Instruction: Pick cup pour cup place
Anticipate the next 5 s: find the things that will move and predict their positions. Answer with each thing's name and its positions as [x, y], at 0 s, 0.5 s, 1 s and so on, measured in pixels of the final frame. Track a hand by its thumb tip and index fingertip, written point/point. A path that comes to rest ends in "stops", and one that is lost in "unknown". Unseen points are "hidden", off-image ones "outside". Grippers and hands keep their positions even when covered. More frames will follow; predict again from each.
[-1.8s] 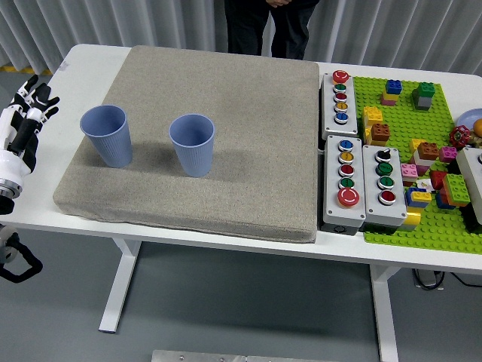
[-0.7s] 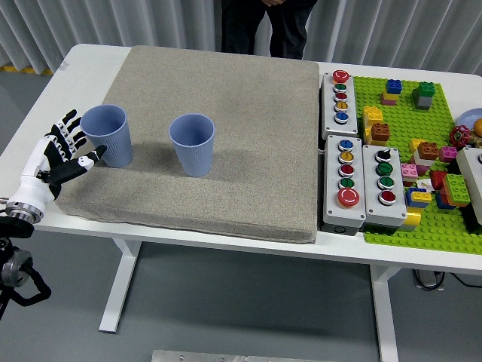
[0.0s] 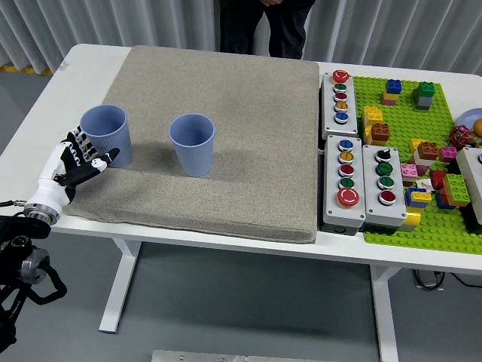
blue ribbed plastic cup: [108, 136] [108, 136] [108, 136] [108, 136] [108, 136] [109, 135] [110, 135] [110, 135] [114, 137] [111, 137] [113, 118]
white five-fingered robot hand: [119, 149]/[88, 119] [123, 145]/[95, 119] [125, 148]/[98, 121] [128, 144]/[101, 121] [130, 139]/[104, 120] [134, 139]/[108, 119] [134, 143]/[110, 120] [135, 145]/[112, 121] [138, 145]/[115, 121] [137, 141]/[113, 119] [139, 129]/[117, 99]

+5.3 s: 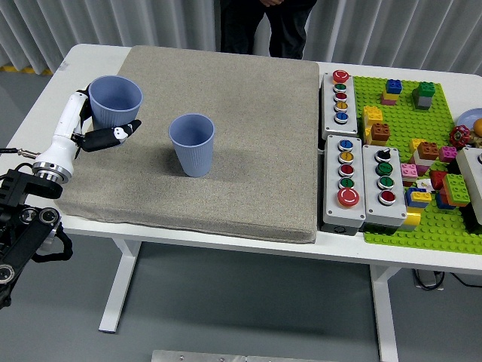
blue ribbed plastic cup: [114, 106] [133, 81] [143, 81] [149, 87] [154, 91] [155, 94] [157, 94] [161, 95] [164, 99] [167, 101] [168, 99]
white five-fingered robot hand: [140, 122]/[120, 87] [156, 106]/[139, 57] [160, 109]/[154, 58] [161, 112]/[160, 61] [163, 115]/[170, 66] [162, 117]/[172, 69] [163, 117]/[176, 70] [164, 117]/[180, 71] [164, 120]/[184, 76] stops
person's hand: [285, 0]/[281, 2] [288, 0]/[285, 2] [295, 0]/[291, 2] outside outside outside outside outside outside outside outside

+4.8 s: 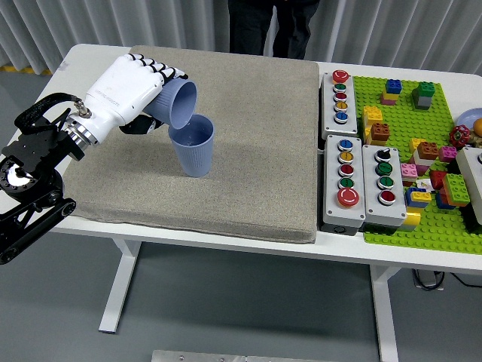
blue ribbed plastic cup: [168, 100] [169, 98] [170, 97] [145, 79] [120, 91] [105, 106] [107, 127] [112, 140] [118, 140] [117, 143] [115, 146]
white five-fingered robot hand: [166, 121]/[188, 77] [166, 119]/[188, 75] [167, 117]/[191, 74] [159, 106]/[157, 52] [142, 103]/[125, 70] [132, 109]/[105, 89] [134, 128]/[107, 109] [138, 141]/[112, 123] [143, 139]/[117, 122] [142, 140]/[116, 124] [141, 143]/[114, 127]

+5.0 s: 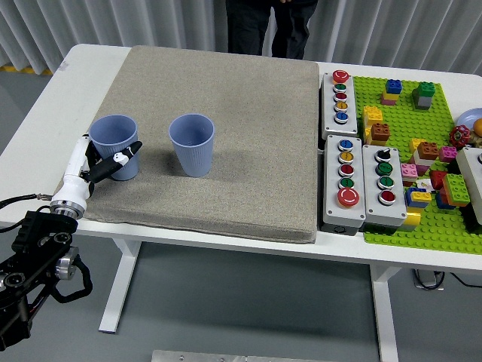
white five-fingered robot hand: [141, 143]/[114, 127] [138, 152]/[111, 131] [139, 153]/[108, 128] [123, 150]/[87, 115] [79, 125]/[36, 89] [11, 57]/[0, 36] outside outside outside outside outside
person's hand: [291, 0]/[284, 2] [291, 0]/[284, 2] [289, 0]/[283, 2] [289, 0]/[283, 2] [290, 0]/[286, 3] [282, 1]/[278, 7] [264, 4]/[261, 11] [266, 16]/[264, 23] [280, 31]/[277, 38] [291, 42]/[288, 49] [294, 45]/[295, 54]

